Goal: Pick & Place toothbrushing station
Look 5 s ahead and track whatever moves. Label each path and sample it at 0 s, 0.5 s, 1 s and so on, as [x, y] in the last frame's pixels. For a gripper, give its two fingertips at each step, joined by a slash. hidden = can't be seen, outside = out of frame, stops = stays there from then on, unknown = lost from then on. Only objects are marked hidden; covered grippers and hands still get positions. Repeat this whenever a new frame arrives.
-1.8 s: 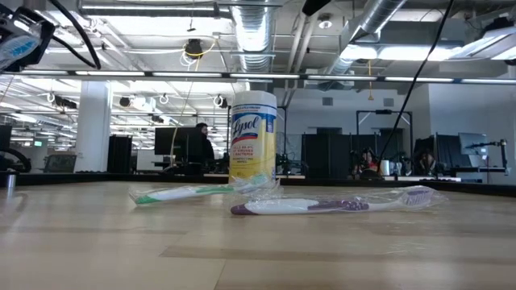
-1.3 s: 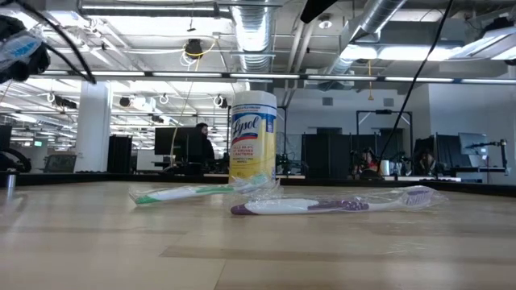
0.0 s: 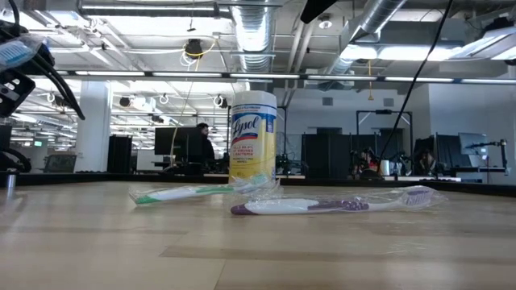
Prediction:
wrapped purple toothbrush: [332, 203] [332, 203] [332, 203] [332, 203] [332, 203] [332, 203] [332, 203] [332, 203] [329, 186] [316, 146] [280, 69]
robot's left gripper: outside outside outside outside outside outside [120, 1]/outside outside outside outside outside
robot's right gripper: [303, 23]/[302, 22] [303, 23]/[302, 22] [304, 23]/[303, 23] [317, 33]/[311, 39] [368, 113]/[357, 116] [390, 152]/[376, 152] [395, 172]/[379, 172] [409, 223]/[390, 216] [400, 219]/[396, 218] [366, 152]/[366, 151] [324, 66]/[324, 66]

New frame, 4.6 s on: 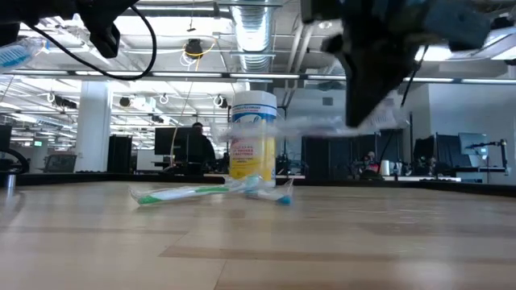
wrapped purple toothbrush: [308, 129] [273, 54] [252, 17] [246, 2] hidden hidden [214, 2] hidden hidden hidden [161, 0]
robot's left gripper: outside outside [190, 3]/outside [242, 15]/outside [262, 10]/outside [260, 6]/outside [258, 4]/outside outside outside outside outside
robot's right gripper: [355, 132]/[355, 132] [318, 56]/[318, 56] [300, 28]/[300, 28] [291, 4]/[291, 4] outside outside [264, 3]/[264, 3] [256, 3]/[256, 3] outside outside outside

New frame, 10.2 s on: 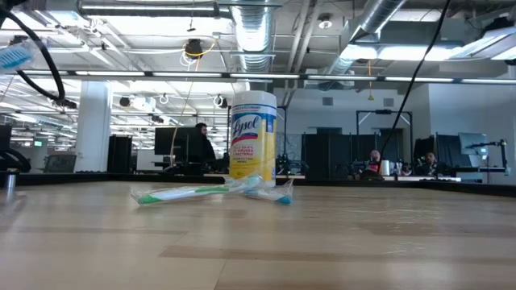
robot's right gripper: outside outside [306, 0]/outside [305, 11]/[302, 6] [298, 17]/[294, 16] [279, 77]/[275, 78] [262, 123]/[262, 121] [264, 161]/[264, 157] [259, 165]/[259, 163] [263, 189]/[261, 185] [259, 181]/[258, 180]

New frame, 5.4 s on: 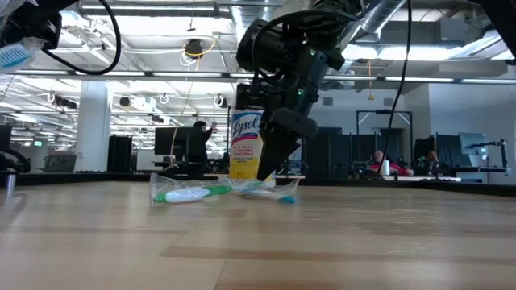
wrapped green toothbrush: [208, 190] [198, 169] [184, 100] [170, 56] [159, 26] [150, 19] [154, 13] [137, 7] [116, 5] [105, 4] [98, 4]
robot's left gripper: outside outside outside [123, 0]/outside [148, 16]/outside [161, 12]/outside outside outside outside outside outside
robot's right gripper: [259, 181]/[259, 181] [246, 144]/[246, 144] [214, 53]/[214, 53] outside outside outside outside outside outside outside outside

